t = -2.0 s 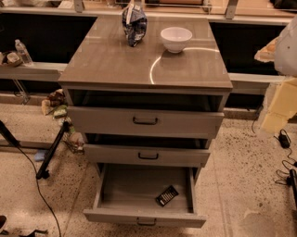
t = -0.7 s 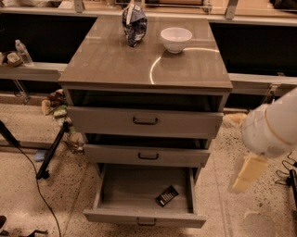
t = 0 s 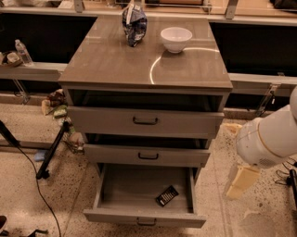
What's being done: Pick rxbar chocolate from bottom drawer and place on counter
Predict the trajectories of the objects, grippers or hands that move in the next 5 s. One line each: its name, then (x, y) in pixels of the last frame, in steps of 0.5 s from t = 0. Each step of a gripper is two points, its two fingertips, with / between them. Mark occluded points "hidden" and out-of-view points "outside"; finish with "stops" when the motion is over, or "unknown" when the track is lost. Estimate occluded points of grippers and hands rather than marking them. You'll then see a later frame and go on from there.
robot gripper: (223, 125)/(227, 197) (205, 138)/(202, 204) (176, 151)/(174, 210) (162, 150)/(163, 206) (162, 150)/(162, 206) (163, 154)/(170, 203) (164, 158)/(178, 200) (169, 159)/(186, 199) (169, 163)/(186, 203) (169, 168)/(186, 206) (168, 177)/(183, 210)

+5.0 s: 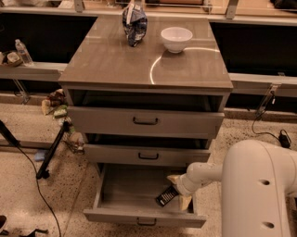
robot gripper: (168, 177)/(183, 210) (167, 183)/(178, 204) (165, 185)/(174, 201) (164, 189)/(170, 199) (163, 187)/(171, 201) (160, 182)/(174, 204) (158, 178)/(177, 207) (156, 179)/(176, 208) (155, 181)/(174, 208) (157, 187)/(170, 205) (157, 190)/(168, 203)

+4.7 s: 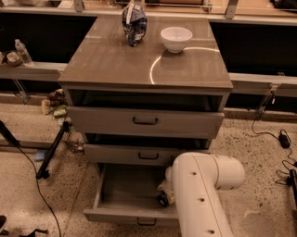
black rxbar chocolate bar: (168, 196) (167, 194) (166, 193) (172, 192) (178, 189) (185, 182) (192, 175) (199, 164) (204, 147) (208, 144) (211, 141)
robot gripper: (157, 189)/(169, 204) (158, 190)/(168, 202) (158, 190)/(167, 200) (165, 188)/(172, 199) (172, 184)/(176, 197) (179, 176)/(182, 189) (186, 168)/(188, 181) (193, 157)/(194, 170) (198, 140)/(199, 154) (201, 136)/(203, 151) (205, 133)/(207, 149)

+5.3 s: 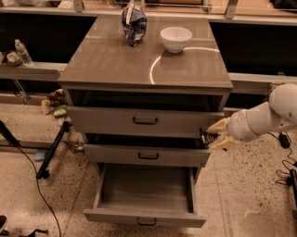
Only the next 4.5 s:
black rxbar chocolate bar: (214, 139) (213, 118) (212, 99) (211, 92) (212, 81) (204, 68) (196, 54) (181, 49) (173, 59) (168, 71)
robot gripper: (207, 131)/(209, 147) (205, 110)/(209, 127) (203, 90)/(207, 107) (203, 83)/(206, 101) (204, 72)/(207, 90) (196, 59)/(199, 77) (187, 45)/(191, 64) (174, 40)/(177, 59) (169, 27)/(175, 65) (167, 16)/(176, 72)

